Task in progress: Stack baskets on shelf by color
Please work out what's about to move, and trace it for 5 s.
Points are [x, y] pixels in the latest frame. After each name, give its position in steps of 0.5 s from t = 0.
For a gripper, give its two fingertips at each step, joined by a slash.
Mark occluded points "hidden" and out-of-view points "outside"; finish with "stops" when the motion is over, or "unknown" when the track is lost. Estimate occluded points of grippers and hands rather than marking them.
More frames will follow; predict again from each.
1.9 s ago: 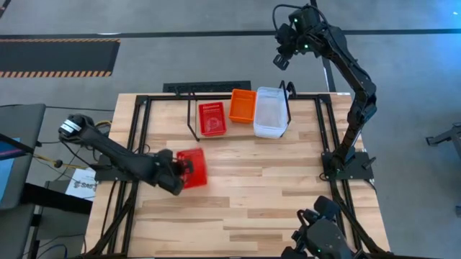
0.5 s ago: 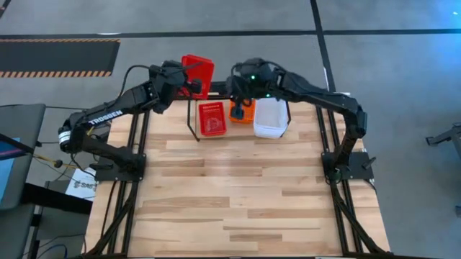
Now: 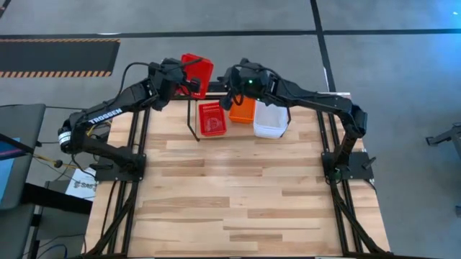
red plastic basket: [195, 76] [198, 76] [202, 73] [202, 70] [202, 70] [204, 71] [207, 79] [209, 91] [210, 102] [212, 112] [214, 116]
robot's left gripper: [184, 66]/[184, 66] [185, 66]/[185, 66] [190, 64]/[190, 64] [189, 61]/[189, 61] [189, 62]/[189, 62] [193, 61]/[195, 62] [189, 59]/[198, 66] [158, 77]/[168, 82] [157, 78]/[168, 83] [159, 81]/[169, 86] [159, 82]/[170, 87]
robot's right gripper: [218, 77]/[218, 77] [210, 84]/[215, 76] [212, 82]/[218, 72] [211, 74]/[218, 65] [210, 71]/[216, 63] [214, 71]/[214, 71] [217, 76]/[217, 76] [225, 92]/[225, 91] [244, 102]/[244, 102] [225, 105]/[225, 105] [230, 114]/[230, 114]

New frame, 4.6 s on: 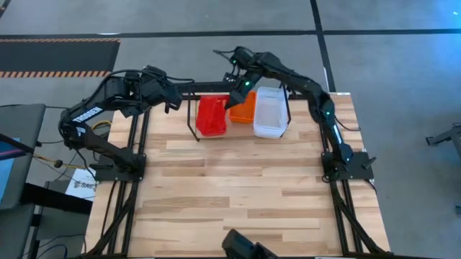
robot's left gripper: [159, 81]/[169, 86] [159, 82]/[170, 87] [159, 82]/[170, 87] [159, 82]/[170, 87] [159, 82]/[170, 87] [159, 82]/[170, 87] [159, 82]/[170, 87] [159, 82]/[170, 87] [159, 82]/[170, 87] [159, 82]/[170, 86] [167, 87]/[176, 92]
robot's right gripper: [224, 109]/[224, 109] [230, 113]/[230, 113] [231, 113]/[231, 113] [230, 113]/[230, 113] [228, 110]/[228, 110] [229, 110]/[229, 110] [230, 111]/[230, 111] [230, 112]/[230, 111] [229, 111]/[230, 110] [233, 116]/[233, 115] [266, 83]/[266, 83]

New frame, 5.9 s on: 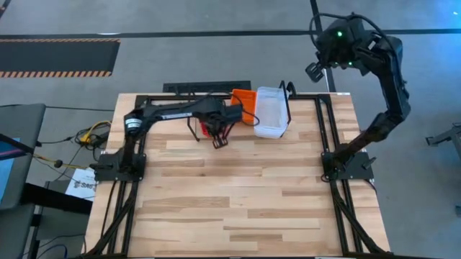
robot's left gripper: [214, 131]/[214, 131] [216, 135]/[216, 135] [204, 132]/[204, 132] [202, 128]/[202, 128] [210, 135]/[210, 135] [226, 121]/[226, 121] [240, 117]/[240, 117] [238, 113]/[238, 113] [236, 115]/[236, 115] [233, 125]/[233, 125] [233, 123]/[233, 123]
robot's right gripper: [315, 54]/[315, 54] [312, 53]/[312, 53] [309, 54]/[309, 54] [309, 54]/[309, 54] [309, 54]/[309, 54] [309, 54]/[309, 54] [305, 56]/[305, 56] stops

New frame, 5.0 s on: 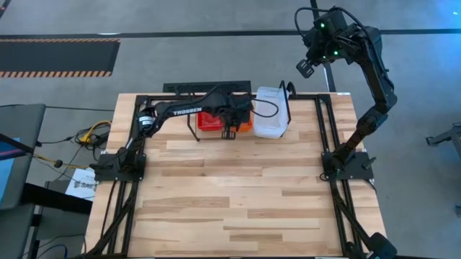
robot's left gripper: [233, 123]/[233, 123] [235, 139]/[235, 139] [238, 136]/[238, 136] [235, 136]/[235, 136] [233, 127]/[233, 127] [235, 129]/[235, 129] [260, 108]/[260, 108] [225, 104]/[225, 104] [186, 82]/[186, 82] [158, 86]/[158, 86] [155, 88]/[155, 88]
robot's right gripper: [305, 56]/[305, 56] [305, 57]/[305, 56] [305, 56]/[305, 56] [305, 56]/[305, 56] [305, 56]/[305, 56] [305, 56]/[305, 56] [305, 56]/[305, 56] [277, 75]/[277, 75] [259, 93]/[259, 93] [257, 96]/[257, 96] [263, 103]/[263, 103]

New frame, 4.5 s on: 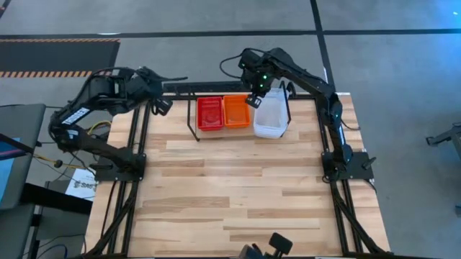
robot's left gripper: [158, 86]/[158, 86] [155, 88]/[155, 88] [156, 89]/[156, 89] [156, 89]/[156, 89] [157, 92]/[157, 92] [158, 92]/[158, 92] [158, 92]/[158, 92] [158, 93]/[158, 93] [154, 88]/[154, 88] [168, 104]/[168, 104] [168, 102]/[168, 102]
robot's right gripper: [257, 96]/[257, 96] [263, 103]/[263, 103] [256, 96]/[256, 96] [249, 96]/[249, 96] [261, 99]/[261, 99] [254, 128]/[254, 128] [265, 145]/[265, 145] [262, 133]/[262, 133] [283, 107]/[283, 107] [297, 88]/[297, 88] [289, 102]/[289, 102]

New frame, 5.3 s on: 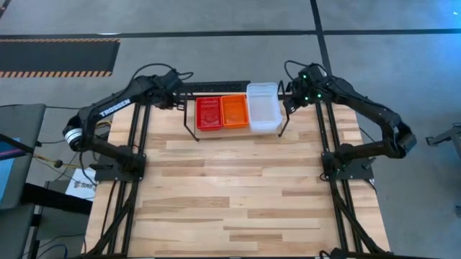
robot's left gripper: [169, 104]/[169, 104] [186, 100]/[186, 100] [189, 99]/[189, 99] [184, 103]/[184, 103] [198, 125]/[198, 125] [210, 167]/[210, 167] [212, 179]/[212, 179] [209, 167]/[209, 167] [206, 168]/[206, 168] [207, 170]/[207, 170] [197, 166]/[197, 166]
robot's right gripper: [285, 102]/[285, 102] [293, 100]/[293, 100] [286, 99]/[286, 99] [290, 95]/[290, 95] [291, 107]/[291, 107] [301, 140]/[301, 140] [306, 162]/[306, 162] [298, 163]/[298, 163] [298, 148]/[297, 147] [299, 151]/[298, 149] [311, 159]/[310, 157]

